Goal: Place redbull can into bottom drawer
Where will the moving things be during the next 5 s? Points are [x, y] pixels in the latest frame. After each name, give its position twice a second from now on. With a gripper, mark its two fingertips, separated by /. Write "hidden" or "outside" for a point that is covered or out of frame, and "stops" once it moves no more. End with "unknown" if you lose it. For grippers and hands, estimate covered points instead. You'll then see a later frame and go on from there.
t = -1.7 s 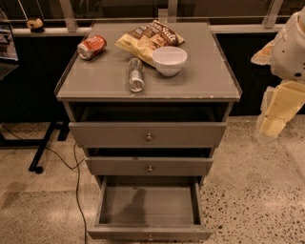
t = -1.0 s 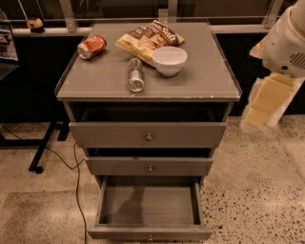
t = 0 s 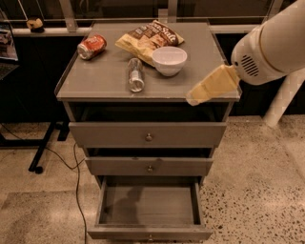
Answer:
robot gripper with yellow fingers: [190, 100]/[234, 61] [182, 110]/[230, 89] [175, 108]/[225, 95] [169, 101]/[219, 91] [163, 94]/[213, 87] [147, 84]/[196, 78] [134, 74]/[182, 70] [127, 66]/[173, 63] [128, 61]/[174, 60] [122, 55]/[169, 54] [113, 51]/[161, 51]

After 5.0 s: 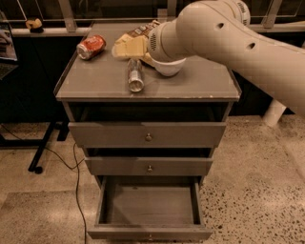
robot gripper with yellow fingers: [113, 51]/[161, 51] [112, 51]/[160, 51] [109, 51]/[158, 51] [105, 51]/[155, 52] [103, 53]/[153, 54] [103, 55]/[154, 58] [102, 58]/[154, 61] [102, 60]/[155, 64] [103, 62]/[156, 66] [103, 65]/[157, 68] [106, 68]/[158, 71]

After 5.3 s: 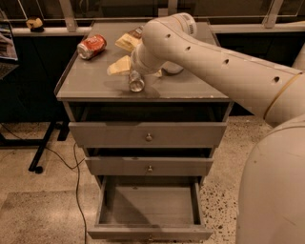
silver redbull can: [136, 75] [136, 75] [137, 74] [139, 74] [139, 75] [138, 77] [138, 80] [141, 87] [145, 93] [141, 96] [134, 102]
robot gripper with yellow fingers: [109, 71]/[160, 75] [119, 74]/[158, 75] [125, 75]/[155, 74] [129, 76]/[151, 74] [130, 77]/[149, 74] [129, 79]/[147, 75] [129, 83]/[145, 77] [132, 91]/[146, 81] [136, 98]/[148, 88] [132, 100]/[144, 90] [125, 107]/[136, 96]

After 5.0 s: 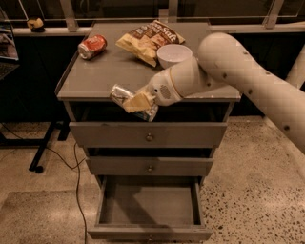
silver redbull can: [134, 102] [141, 121] [146, 132] [149, 139] [152, 145] [154, 155] [156, 165] [157, 174] [157, 180] [157, 184] [158, 187]
robot gripper with yellow fingers: [125, 107]/[136, 96] [132, 125]/[142, 114] [137, 135]/[147, 125] [140, 141]/[150, 131] [143, 148]/[153, 138] [146, 157]/[155, 148] [148, 167]/[156, 158] [149, 176]/[158, 168] [150, 182]/[158, 174] [150, 185]/[159, 179] [151, 187]/[160, 182]

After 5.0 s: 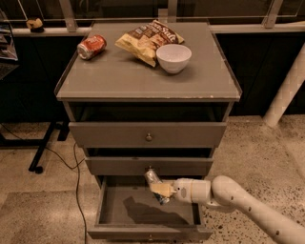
silver redbull can: [158, 187] [159, 193] [159, 196] [159, 198] [158, 200] [158, 201] [158, 202] [159, 203] [159, 202] [158, 202] [156, 203]
robot gripper with yellow fingers: [151, 187]/[160, 182] [153, 193]/[162, 189] [154, 196]/[162, 192] [153, 197]/[162, 194] [152, 198]/[161, 195] [152, 199]/[161, 196] [152, 199]/[161, 196] [153, 200]/[162, 198] [153, 200]/[162, 197] [151, 199]/[163, 196] [148, 197]/[166, 194]

